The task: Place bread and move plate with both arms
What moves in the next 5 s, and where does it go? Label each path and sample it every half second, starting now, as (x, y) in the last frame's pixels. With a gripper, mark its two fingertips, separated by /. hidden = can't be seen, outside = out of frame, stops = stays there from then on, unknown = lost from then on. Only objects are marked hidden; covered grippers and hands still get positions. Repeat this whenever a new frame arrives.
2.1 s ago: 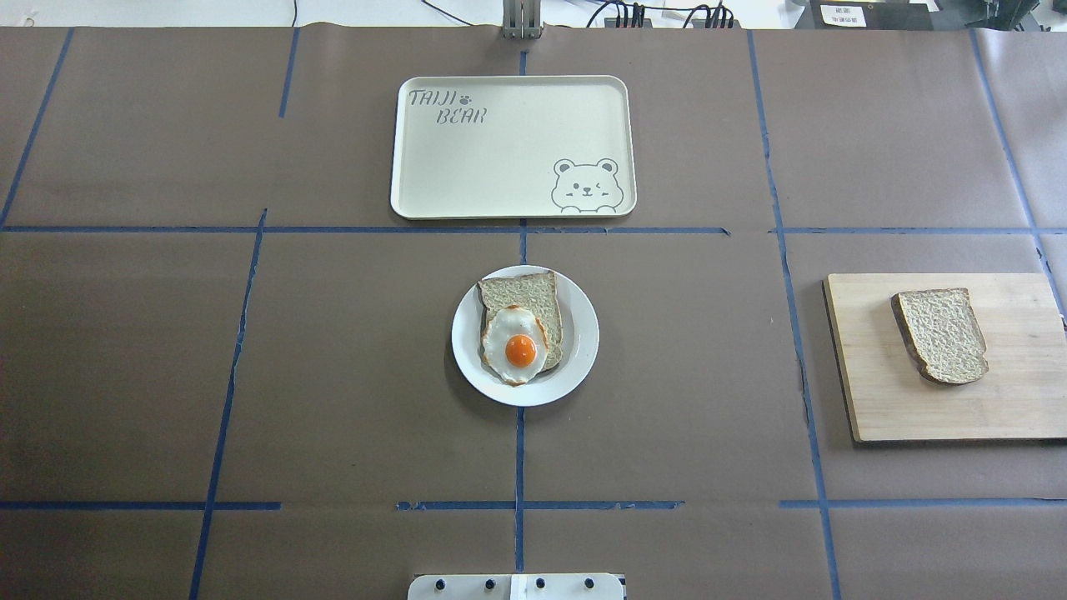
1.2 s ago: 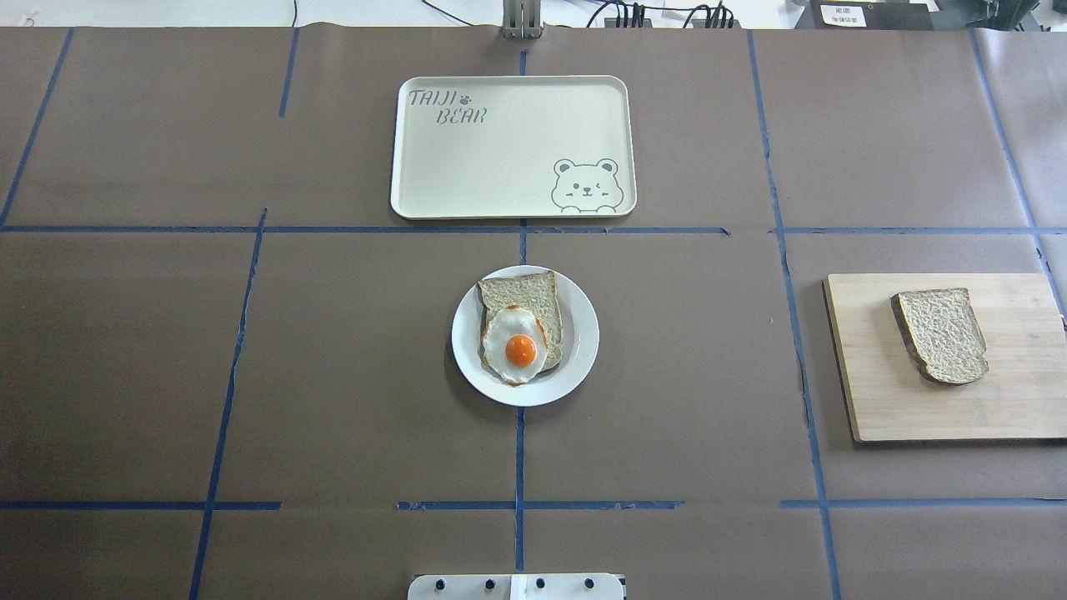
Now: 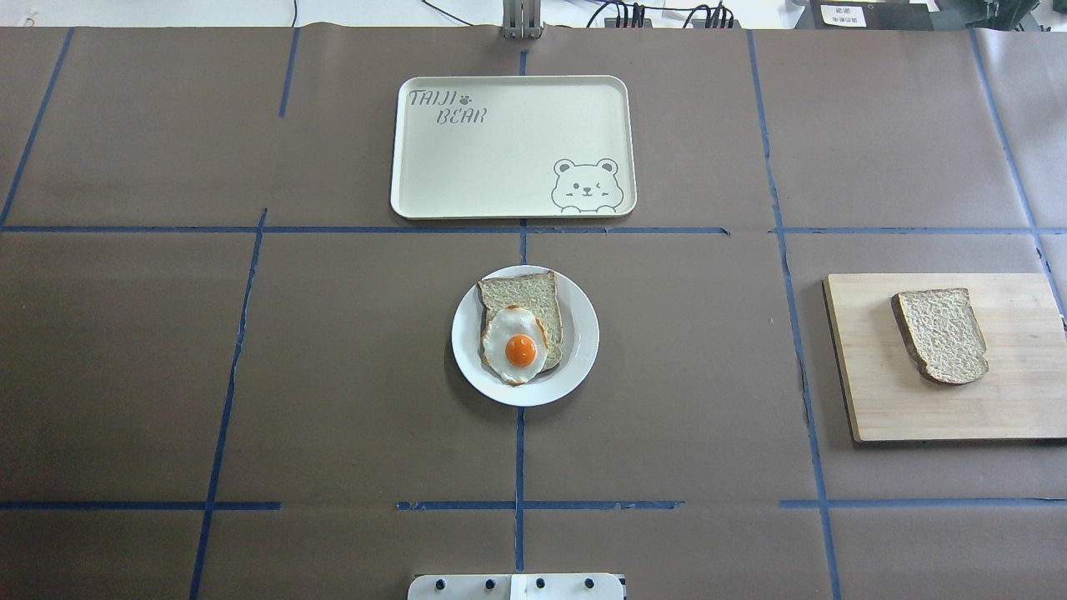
loose bread slice: (942, 335) (942, 335) (942, 335) (942, 335) (942, 335) (941, 335) (939, 335) (943, 334) (932, 321) (922, 307) (882, 268)
robot's right gripper: outside outside (1007, 248)/(1062, 259) (961, 294)/(1013, 305) (968, 325)/(1006, 332) (966, 334)/(994, 338) (960, 336)/(987, 339) (969, 338)/(976, 339) (968, 334)/(972, 334) (962, 307)/(964, 307) (920, 258)/(922, 258)

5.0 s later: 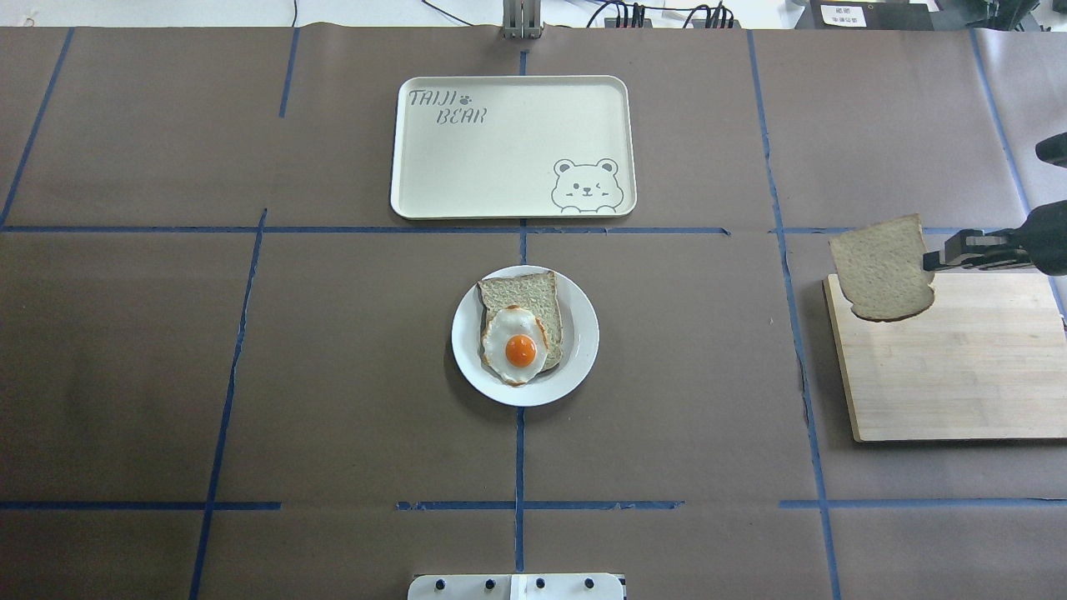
loose bread slice: (884, 268) (721, 210) (586, 255) (520, 293) (520, 312) (520, 325) stops
robot's left gripper: outside outside outside outside outside outside outside/(28, 200) (136, 210)/(184, 196) (270, 227)/(310, 203) (366, 277)/(391, 257) (427, 325)/(447, 309)
robot's right gripper: (921, 259)/(923, 259) (762, 197)/(764, 198) (592, 256)/(593, 256) (549, 297)/(551, 298) (552, 319)/(554, 319) (542, 323)/(567, 326) (567, 264)/(621, 276) (670, 223)/(731, 227) (817, 213)/(881, 202) (932, 216)/(993, 200) (957, 223)/(1016, 209)

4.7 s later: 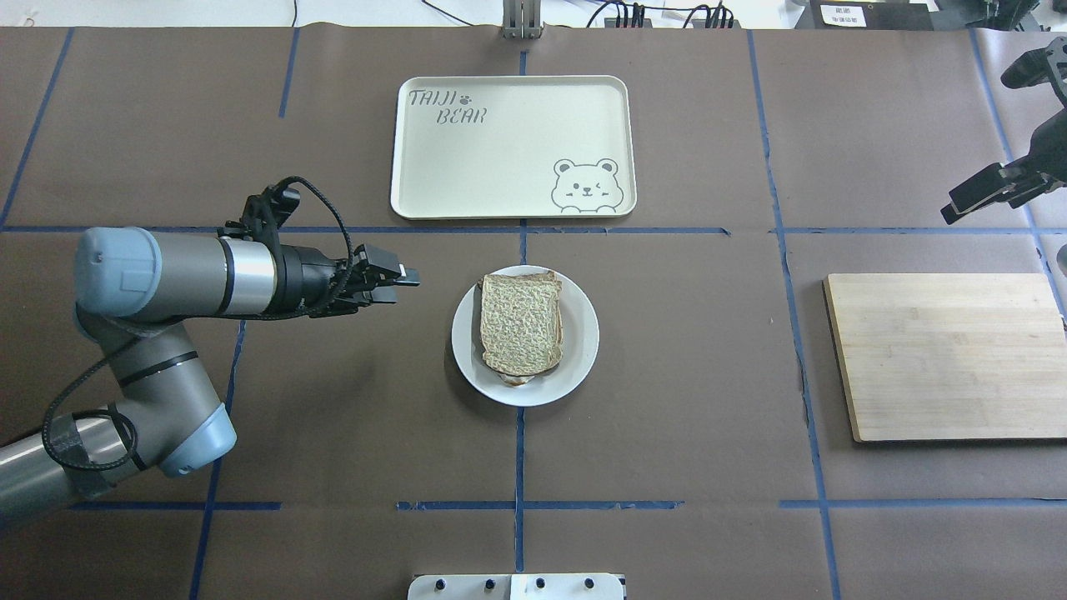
loose bread slice: (520, 325) (520, 325) (520, 325) (520, 325) (524, 325) (529, 324) (531, 323) (533, 323) (536, 322) (544, 301) (537, 255)
white plate with bread and fried egg: (525, 335) (525, 335) (525, 335) (526, 335) (530, 335) (534, 334) (536, 333) (538, 333) (540, 332) (543, 317) (539, 273)
robot's left gripper: (397, 296)/(419, 278) (436, 337)/(455, 323) (450, 345)/(468, 332) (456, 347)/(474, 335) (468, 351)/(484, 340) (475, 352)/(486, 345) (477, 354)/(489, 347) (482, 357)/(495, 350) (489, 358)/(498, 352) (496, 332)/(499, 330) (496, 304)/(498, 302)
robot's right gripper: (948, 218)/(1007, 203) (960, 223)/(1019, 210) (964, 222)/(1023, 209) (965, 221)/(1024, 208) (965, 221)/(1025, 208) (966, 219)/(1026, 207) (969, 217)/(1028, 205) (969, 218)/(1028, 205) (971, 216)/(1031, 204) (979, 213)/(1039, 201) (989, 208)/(1052, 198)

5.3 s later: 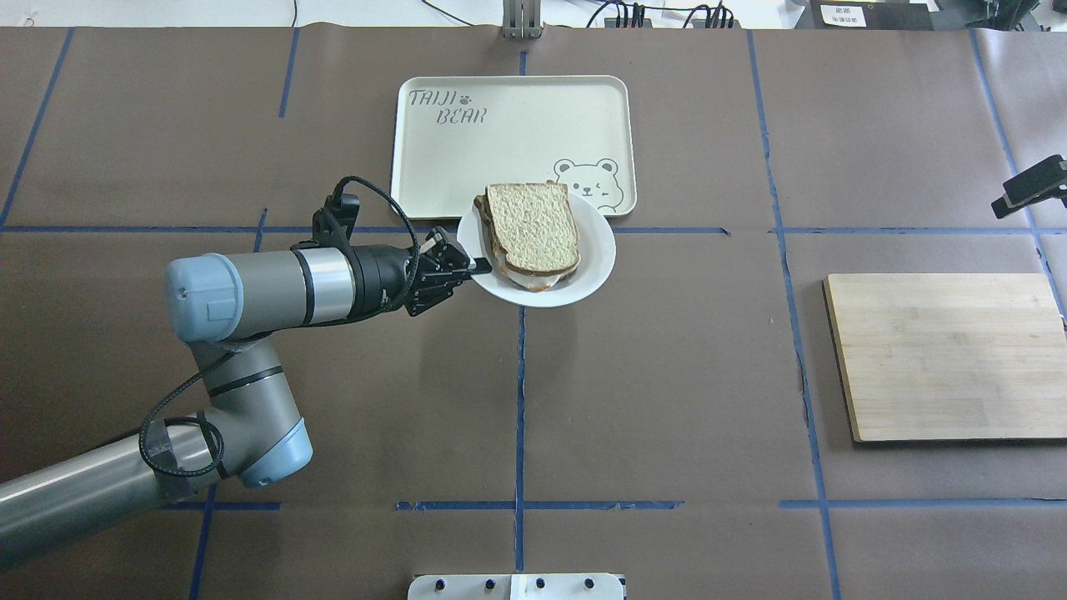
loose bread slice: (532, 228) (513, 140) (509, 115) (508, 116) stops
white plate with bread and fried egg: (537, 247) (521, 160) (515, 132) (514, 133) stops
robot's left gripper: (489, 270)/(490, 268) (482, 187)/(483, 184) (489, 163)/(490, 160) (489, 165)/(490, 162) (480, 170)/(485, 156) (409, 185)/(433, 134) (272, 154)/(313, 111) (73, 120)/(138, 106) outside outside outside
robot's right gripper: (998, 211)/(1060, 201) (1010, 212)/outside (1016, 210)/outside (1018, 213)/outside (1019, 213)/outside (1021, 216)/outside (1033, 219)/outside outside outside outside outside

